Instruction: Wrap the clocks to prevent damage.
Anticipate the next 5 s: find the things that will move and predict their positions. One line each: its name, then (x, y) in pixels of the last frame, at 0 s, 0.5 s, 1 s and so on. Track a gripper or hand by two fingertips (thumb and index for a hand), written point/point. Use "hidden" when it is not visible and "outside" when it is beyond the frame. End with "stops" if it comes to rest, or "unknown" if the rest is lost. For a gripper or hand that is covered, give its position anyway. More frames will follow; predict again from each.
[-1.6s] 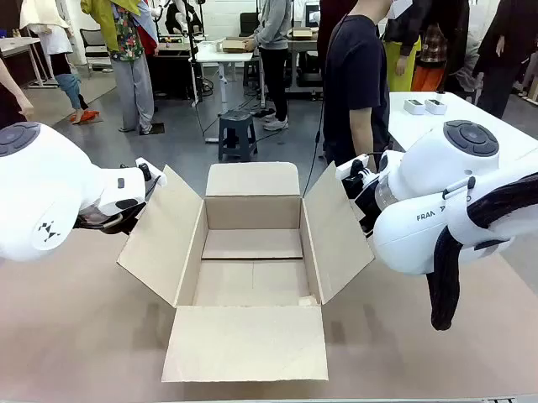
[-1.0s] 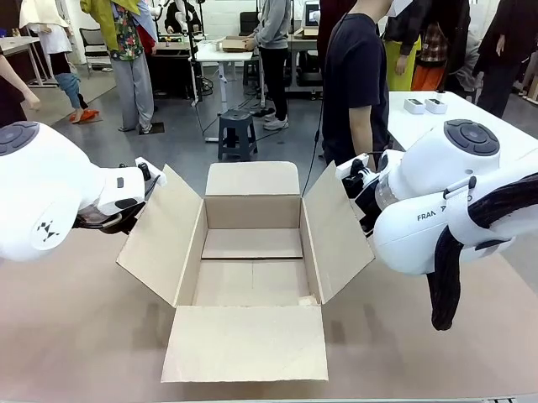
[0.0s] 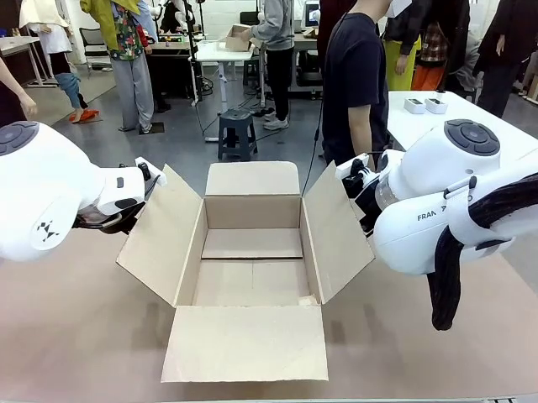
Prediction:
small white digital clock: (435, 107) hidden hidden hidden (440, 98) hidden (465, 129) stops
small white digital clock: (414, 107) (414, 107) (414, 107) (414, 107) (414, 107) (414, 107) (415, 106) (416, 106) (422, 109) (445, 122) (446, 129)
hand on the left: outside outside (369, 186)/(364, 191) (369, 186)/(364, 191) (372, 189)/(367, 193) (380, 194)/(374, 199) (385, 194)/(379, 199) (386, 191)/(380, 196) (383, 190)/(378, 195) (384, 193)/(378, 198) (379, 195)/(373, 200)
hand on the right: outside outside outside outside (432, 98)/(442, 95) outside (443, 118)/(455, 114) (407, 105)/(419, 100) (413, 107)/(426, 103) (433, 122)/(449, 115) (435, 131)/(453, 124)
robot's left gripper: (162, 249)/(134, 232) (159, 239)/(131, 223) (133, 188)/(105, 168) (128, 164)/(99, 142) (128, 166)/(100, 144) (102, 141)/(100, 125) (37, 112)/(44, 98) outside/(4, 91) outside/(4, 100) stops
robot's right gripper: (370, 226)/(343, 245) (377, 210)/(348, 228) (444, 143)/(408, 168) (446, 133)/(410, 162) (449, 130)/(412, 159) (420, 139)/(409, 157) (486, 124)/(506, 140) (523, 119)/(534, 135) (517, 121)/(520, 139) stops

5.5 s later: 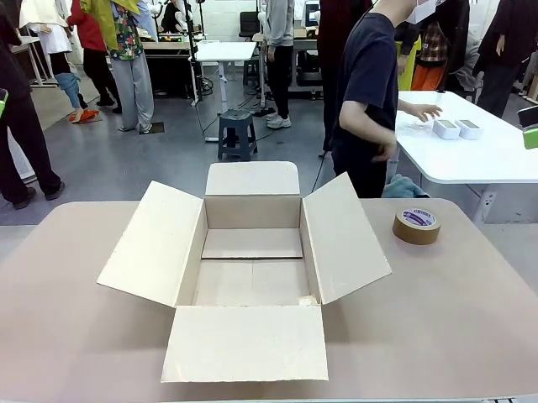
clear bubble wrap: (422, 128) (428, 130) (436, 131) (445, 132) (459, 134) (463, 135) (464, 132) (465, 120) (461, 116) (452, 128) (451, 131)
hand on the left: (388, 156)/(377, 160) (450, 128)/(449, 135) (469, 131)/(468, 139) (492, 132)/(489, 141) (536, 145)/(531, 152) (536, 148)/(536, 154) (536, 130)/(536, 137) (533, 108)/(532, 115) (511, 102)/(513, 110) (491, 132)/(489, 139) (488, 142)/(485, 150)
hand on the right: (425, 120)/(437, 117) (428, 120)/(437, 118) (433, 119)/(442, 118) (436, 115)/(446, 114) outside outside outside outside (448, 90)/(456, 86) outside outside
robot's left gripper: outside/(4, 99) (16, 117)/(17, 112) (18, 120)/(18, 117) (15, 124)/(15, 124) (14, 124)/(14, 124) (14, 124)/(14, 124) (60, 122)/(60, 122) (85, 114)/(85, 114) (97, 152)/(97, 152) (93, 148)/(93, 148) (95, 170)/(95, 170)
robot's right gripper: (519, 122)/(522, 140) (514, 128)/(515, 140) (506, 135)/(506, 139) (506, 138)/(506, 138) (508, 138)/(508, 138) (508, 138)/(508, 138) (432, 118)/(432, 119) (378, 140)/(378, 140) (361, 178)/(360, 178) (364, 175)/(364, 175) (360, 187)/(360, 187)

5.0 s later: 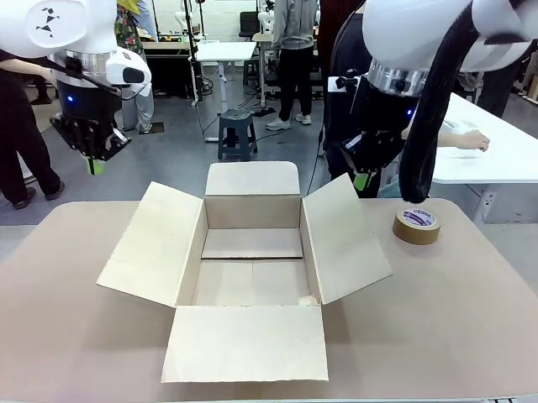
clear bubble wrap: (451, 131) (449, 132) hidden hidden hidden hidden (450, 110) (449, 107) (450, 112) stops
hand on the left: (488, 142)/(485, 150) (463, 144)/(458, 151) outside outside outside outside outside outside outside outside outside
hand on the right: outside outside outside outside outside outside outside (436, 91)/(444, 86) (439, 103)/(447, 101) (438, 110)/(445, 109) (436, 108)/(443, 106)
robot's left gripper: (95, 170)/(95, 170) (122, 185)/(121, 185) (145, 191)/(145, 191) (159, 209)/(159, 209) (156, 220)/(156, 220) (146, 233)/(146, 233) (143, 250)/(143, 250) (151, 256)/(151, 256) stops
robot's right gripper: (360, 187)/(360, 187) (344, 211)/(344, 211) (349, 217)/(348, 217) (353, 219)/(352, 219) (359, 224)/(359, 224) (360, 242)/(359, 242) (356, 250)/(356, 250) (360, 258)/(359, 258) (355, 259)/(355, 259) stops

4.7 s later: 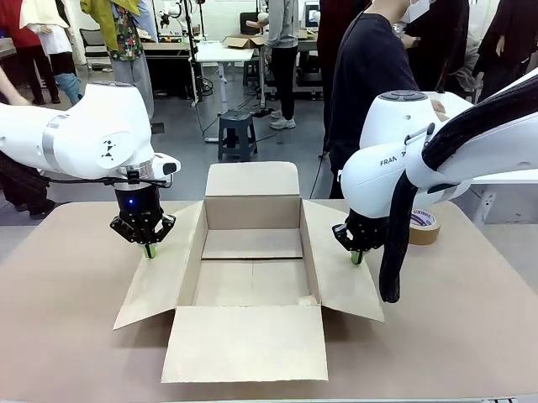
hand on the left: outside outside outside outside outside (482, 98)/(488, 101) (467, 104)/(473, 106) (461, 108)/(467, 110) outside outside outside

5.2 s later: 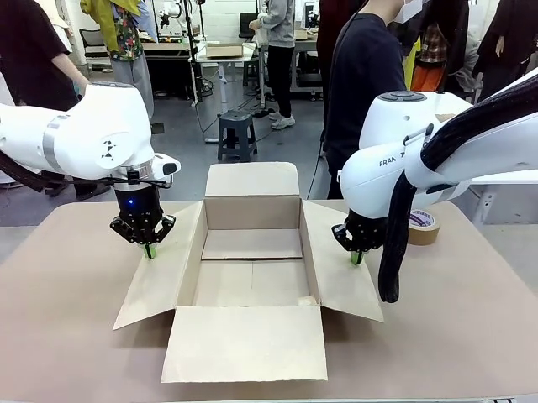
hand on the right: outside (437, 105)/(448, 98) (438, 108)/(448, 102) (439, 113)/(448, 110) (440, 118)/(448, 117) outside outside outside outside outside outside

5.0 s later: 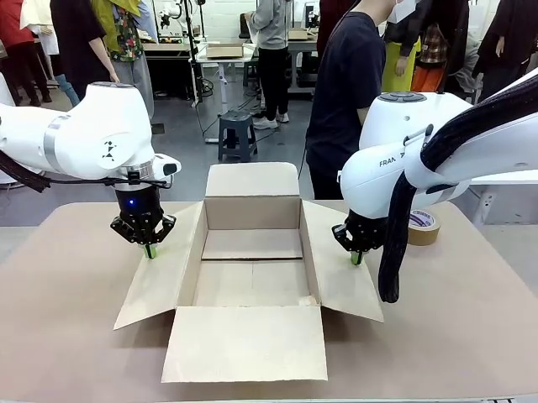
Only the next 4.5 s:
clear bubble wrap: hidden hidden hidden (293, 143) (277, 141) (269, 123) (257, 164) (255, 244) stops
hand on the left: outside outside outside (281, 128)/(268, 143) (264, 126)/(251, 141) (256, 112)/(240, 126) (241, 141)/(220, 160) (243, 228)/(221, 244) (229, 184)/(219, 194) (210, 194)/(208, 200)
hand on the right: outside outside outside (301, 127)/(313, 139) (285, 123)/(298, 136) (293, 113)/(298, 124) (281, 139)/(293, 155) (274, 219)/(289, 235) (288, 159)/(298, 161) (306, 196)/(309, 201)

